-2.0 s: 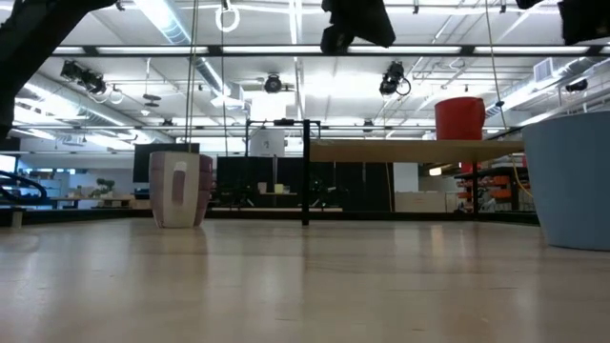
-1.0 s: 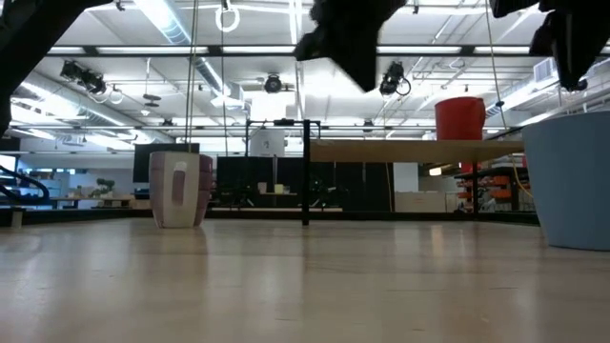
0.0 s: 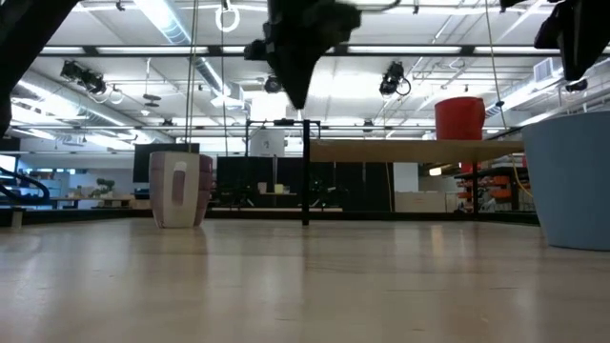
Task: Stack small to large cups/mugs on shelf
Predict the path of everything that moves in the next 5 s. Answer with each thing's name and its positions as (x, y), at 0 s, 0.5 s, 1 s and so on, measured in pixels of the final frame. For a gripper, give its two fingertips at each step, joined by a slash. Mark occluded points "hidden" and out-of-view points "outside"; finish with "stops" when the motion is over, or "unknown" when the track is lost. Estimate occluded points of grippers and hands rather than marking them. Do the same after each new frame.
blue cup: (585, 181) (585, 181) (585, 181) (589, 182) (592, 182) (591, 180) (587, 175) (584, 170) (556, 134) (477, 82) (418, 83)
robot's right gripper: (589, 66)/(578, 78) (565, 75)/(557, 87) (604, 108)/(593, 119) (590, 137)/(582, 145) (581, 121)/(573, 132) (597, 113)/(587, 122) (599, 147)/(589, 155) (575, 155)/(573, 158) (541, 118)/(541, 118) (474, 71)/(474, 71) (416, 75)/(416, 75)

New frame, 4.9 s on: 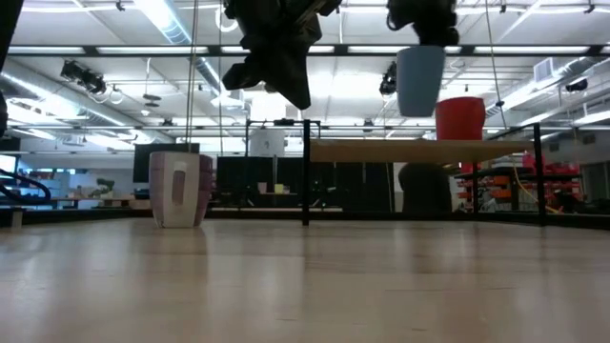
blue cup: (419, 81) (411, 93) (402, 105) (406, 113) (406, 115) stops
robot's right gripper: (426, 72)/(427, 72) (400, 92)/(400, 93) (406, 95)/(406, 95) (413, 105)/(414, 105) (412, 107)/(412, 107) (411, 106)/(412, 107) (412, 106)/(412, 106) (411, 109)/(411, 110) (410, 108)/(413, 110) (406, 91)/(409, 93) (440, 3)/(443, 7)

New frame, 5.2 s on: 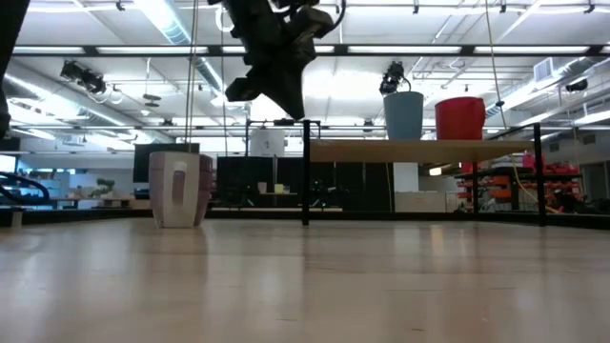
purple and white mug: (180, 189) (180, 189) (180, 189) (178, 187) (176, 184) (175, 185) (179, 189) (179, 189) (186, 189) (212, 180) (229, 170)
robot's left gripper: (299, 119)/(301, 117) (221, 103)/(223, 103) (176, 116)/(180, 116) (162, 151)/(172, 149) (162, 163)/(173, 163) (164, 161)/(175, 160) (164, 154)/(176, 152) (159, 154)/(170, 153) (161, 168)/(172, 167) (187, 165)/(188, 165) (217, 154)/(219, 153)
robot's right gripper: outside (537, 5)/(537, 13) (572, 67)/(569, 77) (558, 71)/(555, 81) (551, 70)/(548, 80) (551, 70)/(548, 79) (551, 70)/(548, 80) (546, 72)/(544, 81) (544, 73)/(542, 83) (544, 74)/(542, 83) (501, 80)/(499, 90)

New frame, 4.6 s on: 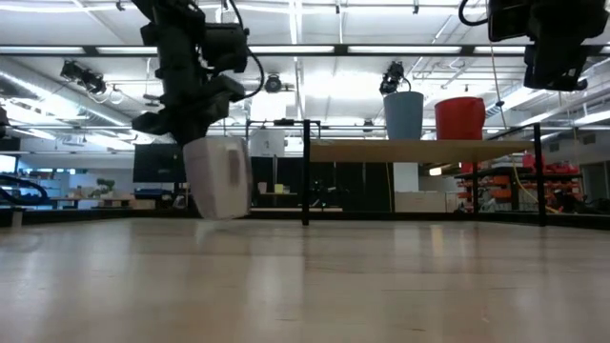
purple and white mug: (218, 177) (232, 168) (238, 163) (215, 175) (214, 174) (202, 181) stops
robot's left gripper: (193, 164)/(194, 163) (216, 153)/(218, 152) (211, 150)/(213, 149) (189, 160)/(191, 160) (189, 156)/(191, 155) (178, 161)/(180, 161) stops
robot's right gripper: (542, 75)/(540, 84) (487, 88)/(484, 98) (418, 125)/(416, 132) (319, 110)/(317, 119) (287, 142)/(286, 149) (277, 165)/(278, 170) (258, 130)/(260, 135) (219, 145)/(222, 150) (221, 152)/(223, 156) (224, 165)/(227, 168) (222, 160)/(225, 165)

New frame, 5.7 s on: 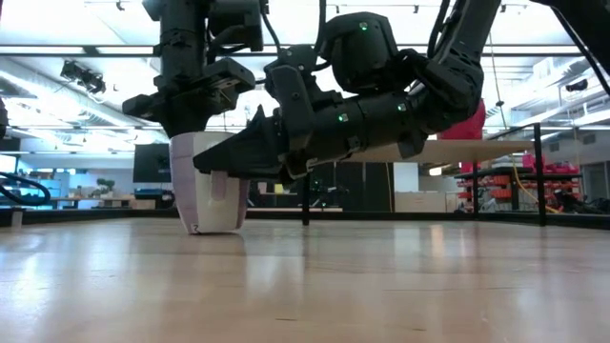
purple and white mug: (210, 181) (220, 154) (231, 127) (255, 94) (300, 54) (343, 20) (351, 66) (343, 95) (345, 108) (347, 113) (346, 115)
robot's left gripper: (184, 161)/(188, 160) (212, 129)/(218, 126) (202, 98)/(206, 98) (180, 128)/(181, 129) (211, 140)/(213, 140) (216, 140)/(217, 139) (220, 139)/(221, 139) stops
robot's right gripper: (201, 160)/(203, 163) (202, 162)/(203, 164) (204, 141)/(206, 144) (243, 59)/(244, 62) outside outside (336, 48)/(336, 51) (325, 79)/(326, 81) (326, 92)/(328, 94) (327, 100)/(328, 102) (326, 103)/(330, 108)

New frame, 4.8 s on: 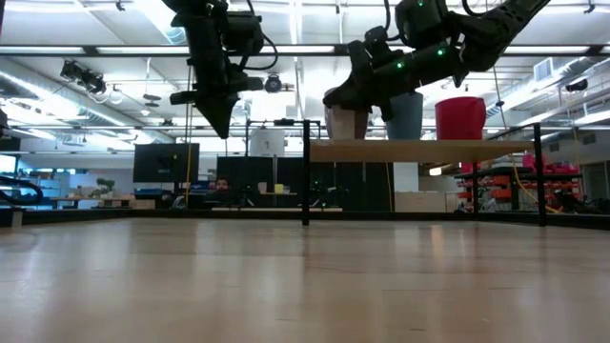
robot's left gripper: (224, 138)/(224, 138) (224, 138)/(225, 138) (224, 138)/(225, 138) (250, 131)/(251, 130) (306, 108)/(307, 107) (325, 114)/(326, 113) (334, 104)/(335, 103) (338, 100)/(339, 99) (341, 109)/(343, 107) (331, 99)/(332, 97) (319, 96)/(320, 94)
robot's right gripper: (325, 103)/(327, 104) (325, 103)/(332, 111) (332, 99)/(340, 107) (353, 84)/(360, 92) (389, 55)/(389, 56) (396, 71)/(396, 71) (396, 74)/(396, 74) (396, 74)/(396, 74) (396, 75)/(396, 75) (403, 64)/(403, 64) (434, 14)/(434, 14)

